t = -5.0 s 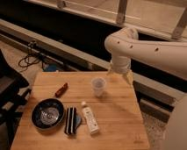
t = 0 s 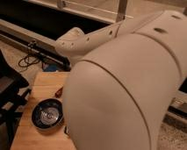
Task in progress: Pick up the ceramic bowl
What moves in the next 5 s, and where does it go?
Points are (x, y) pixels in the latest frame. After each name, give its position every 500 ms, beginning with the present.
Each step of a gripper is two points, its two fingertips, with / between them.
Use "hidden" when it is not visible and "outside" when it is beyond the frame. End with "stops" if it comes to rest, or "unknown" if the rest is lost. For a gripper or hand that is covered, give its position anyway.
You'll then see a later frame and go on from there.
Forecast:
robot's right gripper: (80, 80)/(100, 83) (76, 83)/(95, 86) (78, 85)/(89, 86) (74, 83)/(93, 84) (65, 83)/(86, 84) (59, 87)/(80, 87) (54, 91)/(75, 91) (51, 93)/(72, 93) (49, 97)/(70, 96) (52, 97)/(71, 97) (50, 99)/(70, 98)

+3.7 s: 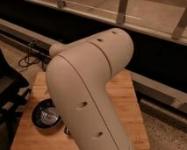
black striped brush with blue handle: (72, 121) (72, 121) (72, 121) (72, 121) hidden hidden hidden (72, 121) (72, 122) (70, 124) (69, 126)
robot's right gripper: (50, 95)/(71, 95) (49, 96)/(70, 96) (51, 98)/(71, 98) (49, 100)/(69, 98) (47, 102)/(67, 98) (47, 103)/(67, 99) (46, 106)/(66, 102) (49, 106)/(69, 104) (53, 109)/(73, 107) (53, 113)/(72, 112) (58, 115)/(70, 114)

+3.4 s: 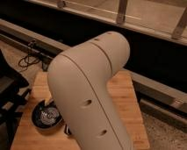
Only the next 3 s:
dark ceramic bowl: (48, 115) (48, 115) (48, 115) (48, 115) (49, 114) (47, 109) (46, 105)
black striped brush with blue handle: (72, 121) (72, 121) (71, 124) (69, 126) stops
robot's right gripper: (48, 106)/(68, 103) (54, 108)/(73, 106) (53, 112)/(72, 111) (57, 114)/(71, 114) (62, 113)/(66, 113) (62, 108)/(65, 108) (62, 102)/(65, 102)

